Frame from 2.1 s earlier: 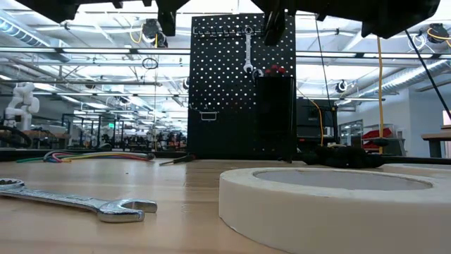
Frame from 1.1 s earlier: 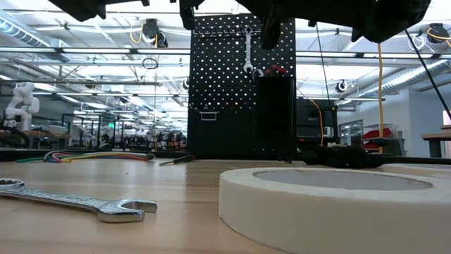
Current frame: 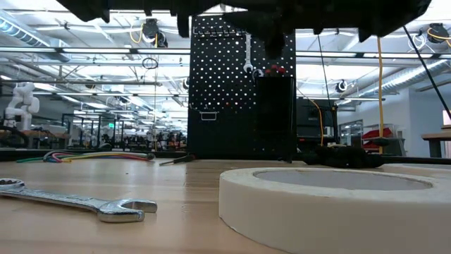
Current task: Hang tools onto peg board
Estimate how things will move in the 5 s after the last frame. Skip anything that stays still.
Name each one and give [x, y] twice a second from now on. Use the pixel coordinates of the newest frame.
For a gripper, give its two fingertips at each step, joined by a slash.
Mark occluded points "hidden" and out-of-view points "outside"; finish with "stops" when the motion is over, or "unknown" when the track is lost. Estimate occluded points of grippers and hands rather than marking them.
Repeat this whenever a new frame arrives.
small silver wrench: hidden [229, 17] [236, 31] [232, 38] [234, 40] [234, 40] [236, 36] [235, 42] [234, 45] [235, 49] [234, 49]
robot's left gripper: outside [233, 22]/[233, 22] [240, 41]/[240, 41] [237, 47]/[237, 47] [238, 47]/[238, 47] [239, 49]/[239, 49] [241, 43]/[241, 43] [239, 49]/[239, 49] [237, 56]/[238, 54] [230, 71]/[234, 66] [217, 81]/[221, 79]
robot's right gripper: [222, 2]/[223, 17] [258, 13]/[261, 20] [262, 21]/[266, 26] [262, 30]/[268, 34] [263, 32]/[268, 36] [263, 32]/[268, 36] [263, 32]/[268, 36] [263, 34]/[268, 37] [263, 34]/[268, 37] [264, 40]/[269, 43] [265, 47]/[267, 51]

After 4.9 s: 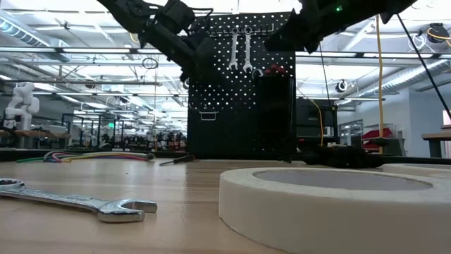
silver 11 mm wrench: [73, 200] [73, 200] [73, 200] [73, 200] [73, 200] [73, 200] [78, 193] [84, 186] [78, 187] [83, 192] [95, 187]
robot's left gripper: [220, 84]/[223, 81] [195, 63]/[196, 61] [128, 69]/[116, 58] [31, 92]/outside outside [12, 162]/outside [3, 179]/outside outside outside [7, 193]/outside [96, 80]/[89, 77]
robot's right gripper: [264, 45]/[267, 49] [265, 49]/[268, 53] [238, 42]/[237, 53] [121, 85]/[135, 101] [30, 51]/[57, 73] [43, 77]/[70, 96] [53, 103]/[78, 116] [75, 175]/[101, 181] [60, 187]/[93, 195] [129, 227]/[132, 227] [144, 200]/[145, 199]

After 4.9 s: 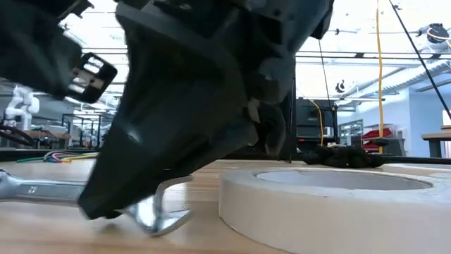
silver 11 mm wrench: [83, 197] [141, 149] [216, 30] [214, 1] [208, 0] [209, 0] [210, 1] [212, 19] [220, 32] [224, 32] [225, 31]
robot's left gripper: [63, 97]/[53, 94] [137, 65]/[134, 63] [136, 46]/[134, 43] [181, 12]/[178, 2] outside outside outside [212, 36]/[212, 36] [221, 33]/[221, 33] [227, 37]/[227, 37] [223, 42]/[223, 42]
robot's right gripper: [135, 223]/[136, 223] [166, 147]/[166, 147] [221, 38]/[221, 38] outside outside outside outside [210, 24]/[217, 34] [232, 29]/[237, 35] [233, 43]/[238, 47] [232, 48]/[238, 50]

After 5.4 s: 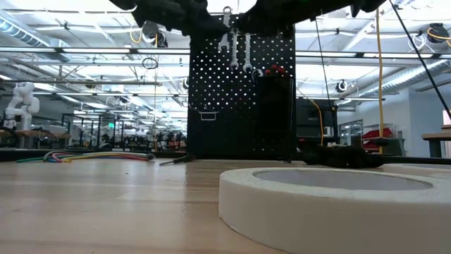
silver 11 mm wrench: [225, 30] [230, 7] [233, 1] hidden hidden hidden [224, 6] [220, 25] [217, 36] stops
robot's left gripper: [228, 31]/[228, 31] [232, 4]/[232, 4] outside outside outside outside [221, 12]/[221, 12] [213, 31]/[213, 31] [216, 48]/[216, 48] [219, 42]/[219, 42] [220, 42]/[220, 42]
robot's right gripper: [234, 25]/[240, 29] [231, 9]/[235, 17] [231, 7]/[234, 12] [232, 2]/[232, 3] outside outside outside/[249, 1] [261, 9]/[263, 16] [262, 17]/[265, 24] stops

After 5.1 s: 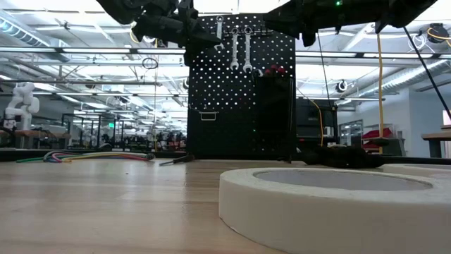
silver 11 mm wrench: [219, 34] [221, 37] [222, 40] [223, 40] [221, 43] [221, 47] [221, 48] [222, 49] [222, 49] hidden hidden
robot's left gripper: [220, 42]/[220, 42] [223, 48]/[223, 48] [223, 50]/[223, 50] [224, 46]/[224, 46] [222, 51]/[222, 50] [210, 74]/[212, 69] [207, 63]/[208, 58] [172, 40]/[170, 34] [44, 39]/[30, 22] outside outside
robot's right gripper: [262, 19]/[265, 25] [262, 19]/[265, 25] [262, 20]/[265, 26] [262, 21]/[265, 27] [262, 21]/[265, 27] [262, 23]/[265, 30] [262, 26]/[265, 32] [260, 26]/[260, 34] [206, 25]/[203, 37] outside/[4, 84] outside

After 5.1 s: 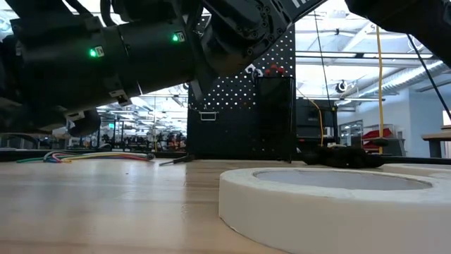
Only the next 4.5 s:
silver combination wrench: hidden hidden hidden hidden hidden [55, 173] [106, 100] [159, 40] hidden hidden
robot's left gripper: outside outside outside outside outside outside [48, 21]/[41, 16] outside outside outside
robot's right gripper: outside outside outside outside outside/[5, 179] [32, 196]/[37, 194] [123, 146]/[123, 146] [197, 48]/[198, 48] outside outside

